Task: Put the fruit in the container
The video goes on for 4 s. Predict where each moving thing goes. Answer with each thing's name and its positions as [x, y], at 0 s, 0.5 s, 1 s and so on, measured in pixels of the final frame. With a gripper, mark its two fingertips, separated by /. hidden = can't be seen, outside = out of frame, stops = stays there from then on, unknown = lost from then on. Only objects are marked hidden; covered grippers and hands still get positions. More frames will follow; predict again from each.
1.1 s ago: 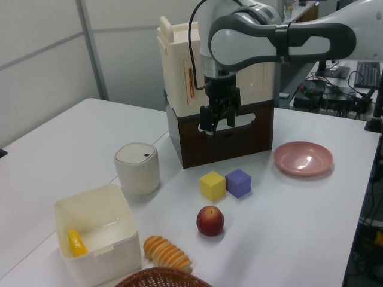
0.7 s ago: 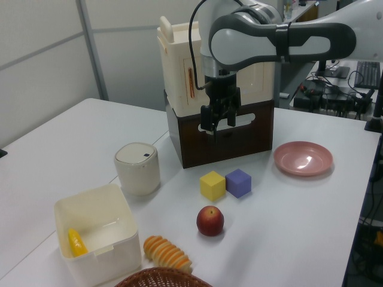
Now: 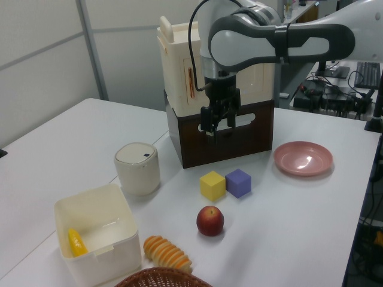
red apple: [210, 221] [210, 221] [210, 221] [210, 222] [199, 215] [155, 180] [103, 200] [104, 228] [109, 219]
yellow banana: [78, 245] [78, 245] [78, 245] [78, 245] [78, 245] [78, 245] [78, 245] [81, 244] [90, 243]
gripper: [230, 128]/[213, 142] [221, 150]/[205, 166] [214, 203]/[200, 222] [217, 209]/[206, 229] [215, 213]/[205, 231] [164, 172]/[152, 189] [108, 189]/[95, 209] [112, 181]/[96, 204] [200, 145]/[185, 164]

